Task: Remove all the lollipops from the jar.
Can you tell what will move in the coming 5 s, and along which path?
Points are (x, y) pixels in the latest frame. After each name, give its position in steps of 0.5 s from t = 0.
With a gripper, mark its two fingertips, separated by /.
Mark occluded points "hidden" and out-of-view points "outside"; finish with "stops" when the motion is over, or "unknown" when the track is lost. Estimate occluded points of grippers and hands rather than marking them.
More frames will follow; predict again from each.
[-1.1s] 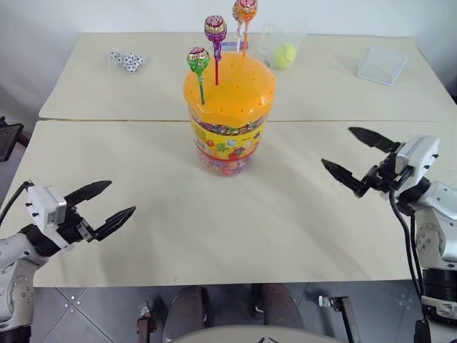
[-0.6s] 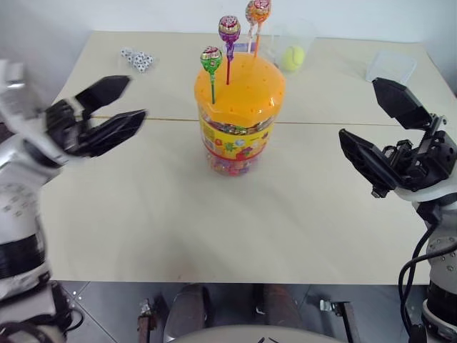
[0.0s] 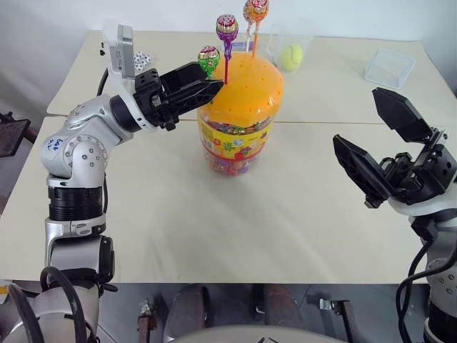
green lollipop: (209, 71) (163, 123) (101, 192) (102, 191) (91, 202) hidden (93, 203) (91, 201) (87, 207) (81, 208) (82, 209)
purple lollipop: (227, 46) (227, 47) (228, 49) (227, 48) (220, 47) (206, 63) (118, 148) (127, 204) (113, 205) (109, 209) (108, 209)
orange lollipop: (257, 24) (256, 24) (257, 24) (258, 25) (247, 24) (253, 24) (243, 24) (247, 25) (237, 24) (225, 25) (255, 46)
pink lollipop with white stick: (250, 24) (249, 24) (248, 24) (248, 25) (238, 24) (244, 24) (235, 25) (237, 25) (228, 24) (216, 25) (217, 25)
left gripper: (202, 64)/(224, 83) (170, 119)/(174, 122) (102, 177)/(106, 182) (110, 124)/(121, 141) (215, 61)/(220, 80) (206, 77)/(209, 82) (119, 155)/(123, 159) (119, 186)/(129, 194) (114, 96)/(122, 114) (124, 87)/(134, 108) (130, 94)/(139, 117)
right gripper: (373, 89)/(334, 136) (330, 126)/(306, 175) (282, 166)/(277, 218) (335, 131)/(315, 179) (391, 93)/(354, 134) (366, 97)/(333, 143) (283, 142)/(276, 200) (276, 141)/(270, 186) (273, 32)/(244, 53) (231, 34)/(211, 46) (252, 54)/(248, 58)

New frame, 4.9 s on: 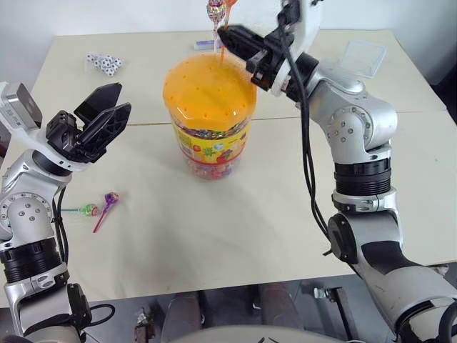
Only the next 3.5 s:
orange lollipop: (226, 19) (372, 152) (373, 190) (375, 193) hidden hidden (372, 190) (373, 191)
pink lollipop with white stick: (216, 25) (224, 24) (220, 24) (223, 24) (212, 26) hidden (363, 157) (355, 152)
left gripper: (121, 84)/(131, 104) (167, 136)/(171, 171) (154, 128)/(161, 161) (103, 81)/(112, 97) (111, 83)/(121, 102) (141, 111)/(146, 140) (174, 155)/(177, 193) (166, 152)/(173, 186)
right gripper: (222, 27)/(218, 31) (371, 160)/(369, 163) (376, 154)/(356, 171) (262, 18)/(246, 36) (208, 25)/(199, 31) outside (367, 160)/(361, 168) (370, 157)/(358, 174)

